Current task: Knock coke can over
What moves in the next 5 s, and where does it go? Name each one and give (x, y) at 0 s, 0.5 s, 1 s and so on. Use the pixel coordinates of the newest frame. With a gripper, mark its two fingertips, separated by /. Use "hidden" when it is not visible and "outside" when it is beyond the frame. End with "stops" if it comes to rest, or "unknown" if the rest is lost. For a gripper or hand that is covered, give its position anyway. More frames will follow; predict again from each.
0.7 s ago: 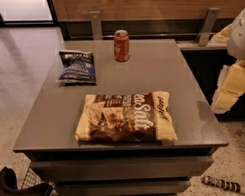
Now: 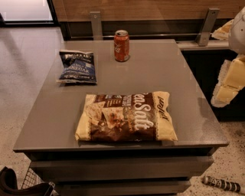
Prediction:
robot gripper: (216, 104)/(213, 35) (200, 83)/(208, 24) (185, 62)/(203, 14) (172, 47)/(198, 8) (165, 44)/(191, 10) (158, 41)/(185, 11) (149, 45)/(175, 19) (140, 51)/(163, 28) (130, 53)/(152, 32) (122, 56)/(142, 35) (114, 57)/(135, 36)

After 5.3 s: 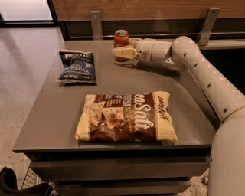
red coke can: (122, 46) (120, 47) (118, 47) (121, 45) (124, 42) (127, 39) (129, 42) (131, 49) (131, 56) (128, 62) (127, 64)
robot gripper: (114, 52)/(120, 40) (113, 51)/(116, 42) (112, 51)/(114, 43) (115, 49)/(117, 40) (118, 47)/(119, 38) (120, 45)/(121, 36) (123, 49)/(124, 40) (125, 56)/(125, 47) (126, 64)/(126, 54) (124, 69)/(125, 60) (124, 71)/(124, 61)

